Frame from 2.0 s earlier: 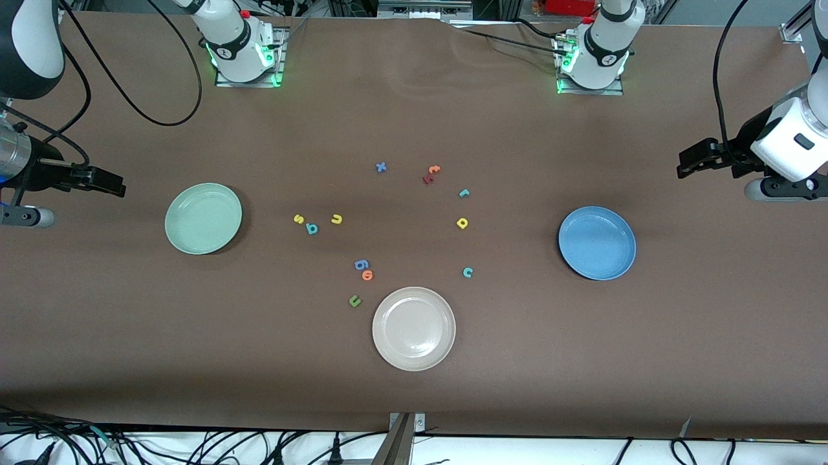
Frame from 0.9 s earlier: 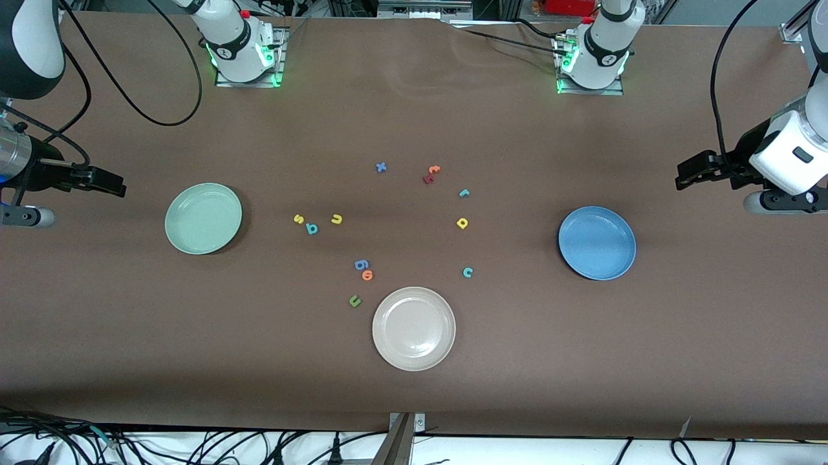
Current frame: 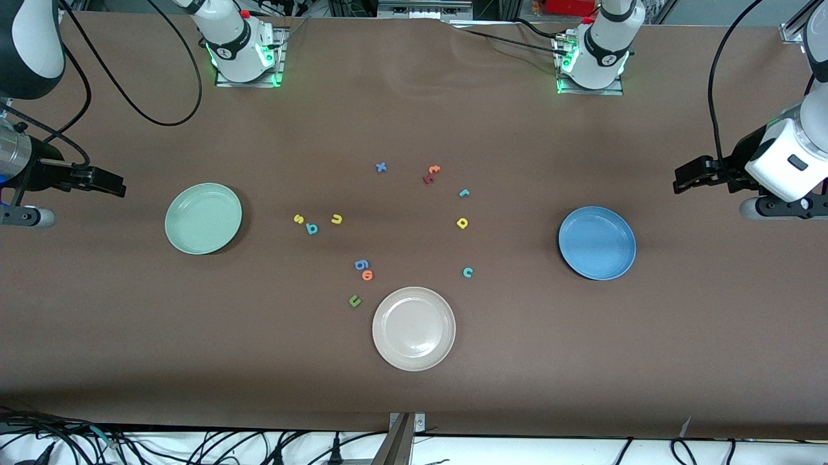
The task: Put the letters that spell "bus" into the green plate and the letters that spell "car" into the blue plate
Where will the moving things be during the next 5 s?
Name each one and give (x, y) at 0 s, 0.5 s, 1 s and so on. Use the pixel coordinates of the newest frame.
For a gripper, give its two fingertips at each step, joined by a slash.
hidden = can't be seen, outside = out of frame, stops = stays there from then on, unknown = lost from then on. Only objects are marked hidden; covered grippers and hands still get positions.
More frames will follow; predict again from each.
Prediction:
robot's left gripper: (676, 188)/(726, 187) (677, 189)/(727, 188) (676, 189)/(727, 189) (673, 190)/(723, 188) (670, 190)/(720, 187) (669, 189)/(719, 187) (663, 189)/(713, 186) stops
robot's right gripper: (73, 187)/(122, 192) (73, 187)/(122, 192) (73, 187)/(122, 192) (73, 187)/(122, 192) (73, 187)/(122, 192) (73, 187)/(122, 192) (73, 187)/(122, 192) (73, 187)/(122, 192) (73, 187)/(122, 192) (75, 187)/(124, 192) (94, 186)/(142, 196)

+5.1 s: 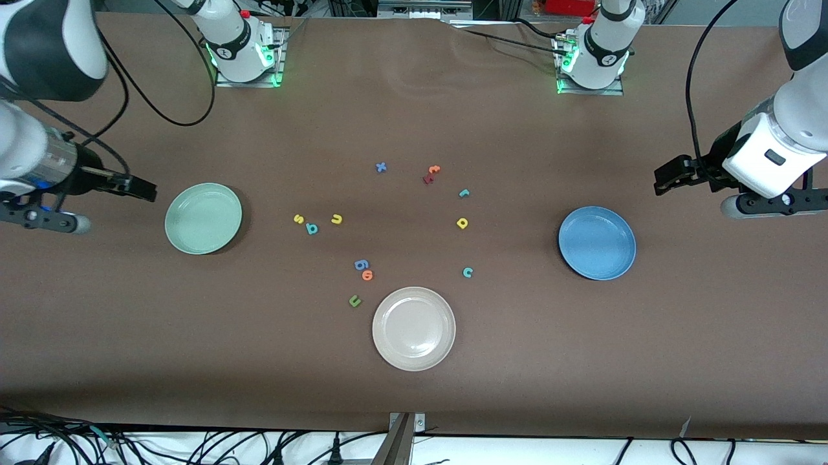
robot's right gripper: (104, 187)/(151, 197) (167, 198)/(210, 213) (230, 212)/(265, 232) (300, 215)/(332, 229) (310, 215)/(340, 227) (319, 214)/(346, 224) (325, 217)/(343, 223) (331, 219)/(339, 223) (312, 217)/(322, 221) (235, 220)/(245, 223) (187, 211)/(197, 213)

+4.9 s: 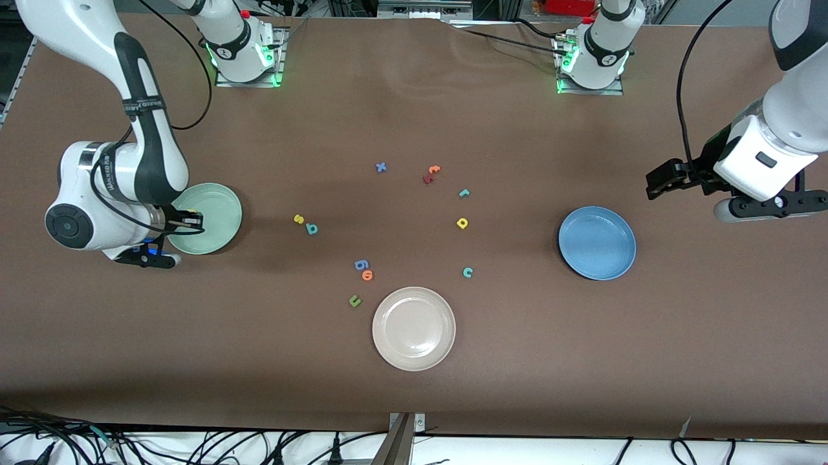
robot's left gripper: (650, 194)/(700, 190) (633, 193)/(683, 188) (631, 196)/(681, 190) (621, 205)/(669, 199) (610, 219)/(657, 214) (563, 226)/(610, 225) (498, 235)/(540, 240) (457, 253)/(495, 259) (456, 268)/(492, 275) (454, 267)/(488, 274) (452, 268)/(485, 275)
robot's right gripper: (189, 216)/(199, 217) (198, 207)/(208, 208) (190, 205)/(213, 207) (196, 207)/(229, 215) (250, 206)/(280, 219) (283, 209)/(313, 218) (280, 212)/(311, 215) (281, 218)/(312, 220) (282, 219)/(310, 221) (289, 221)/(302, 222) (289, 221)/(298, 222)

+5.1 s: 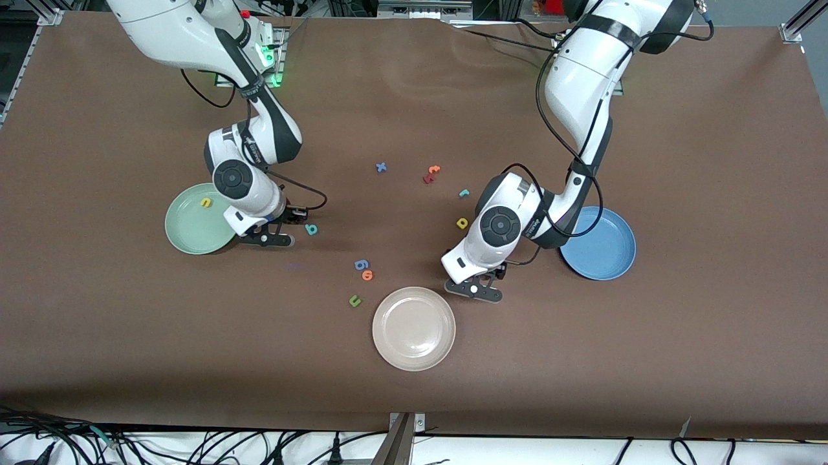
robot's left gripper: (451, 267)/(484, 275) (453, 267)/(477, 273) (460, 269)/(471, 272) (466, 273)/(475, 275) (501, 278)/(510, 281) (565, 252)/(574, 256) (581, 239)/(590, 243) (576, 232)/(603, 243) (489, 216)/(523, 228) (457, 221)/(491, 232) (449, 219)/(481, 229)
robot's right gripper: (286, 220)/(295, 221) (234, 214)/(244, 215) (170, 211)/(181, 211) (170, 207)/(180, 206) (164, 210)/(189, 208) (191, 215)/(226, 218) (253, 215)/(285, 228) (288, 220)/(314, 238) (292, 221)/(317, 239) (298, 221)/(321, 237) (305, 226)/(317, 235)

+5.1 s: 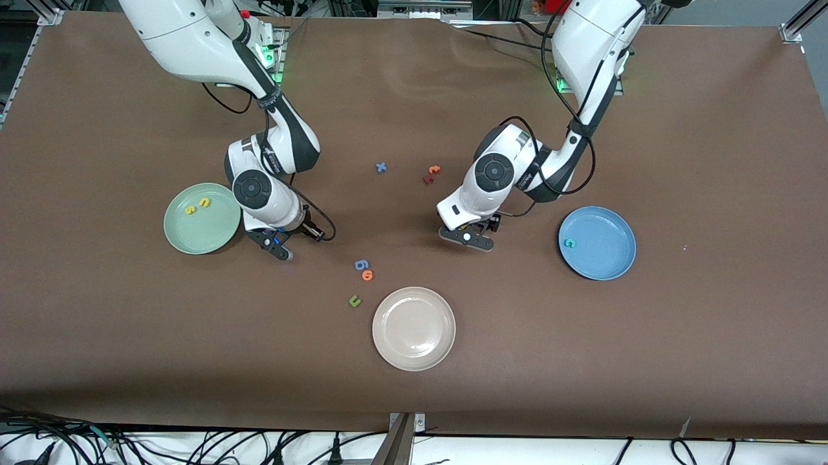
robot's left gripper: (447, 219)/(479, 228) (444, 222)/(473, 230) (451, 226)/(467, 230) (451, 226)/(466, 230) (453, 223)/(468, 228) (455, 223)/(468, 226) (458, 223)/(467, 226) (507, 245)/(516, 249) (573, 261)/(583, 265) (586, 250)/(604, 258) (531, 220)/(567, 227)
robot's right gripper: (305, 226)/(317, 234) (305, 226)/(315, 233) (240, 215)/(253, 221) (201, 207)/(215, 211) (209, 207)/(223, 211) (200, 207)/(227, 215) (178, 211)/(213, 220) (135, 209)/(175, 220) (86, 195)/(129, 207) (84, 191)/(129, 201) (87, 193)/(133, 200)

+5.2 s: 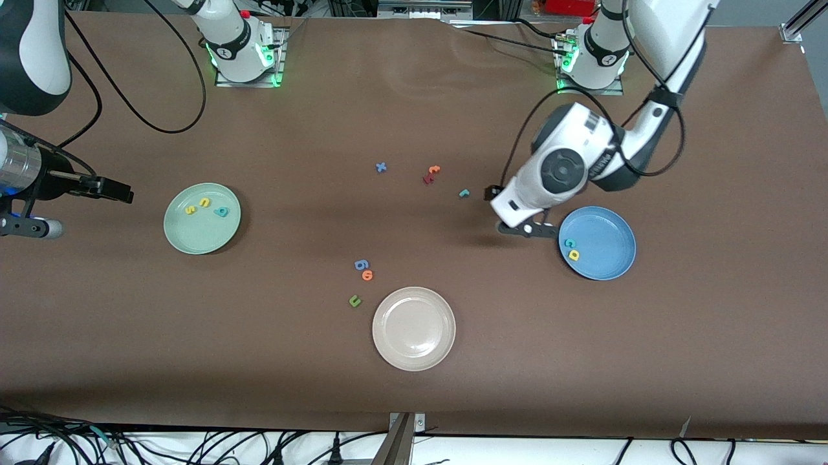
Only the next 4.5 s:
teal letter r: (463, 192) hidden hidden hidden hidden hidden hidden hidden hidden (582, 245)
robot's left gripper: (494, 199)/(529, 202) (459, 190)/(492, 190) (450, 194)/(480, 194) (452, 196)/(479, 196) (452, 194)/(472, 193) (454, 194)/(465, 194) (455, 194)/(465, 194) (500, 219)/(511, 221) (563, 242)/(574, 245) (583, 244)/(602, 248)
robot's right gripper: (83, 191)/(130, 198) (79, 191)/(126, 198) (61, 189)/(107, 199) (58, 189)/(104, 198) (41, 185)/(88, 195) (28, 159)/(76, 170) (34, 146)/(80, 155) (1, 126)/(44, 136) (6, 136)/(49, 145) (51, 166)/(95, 169)

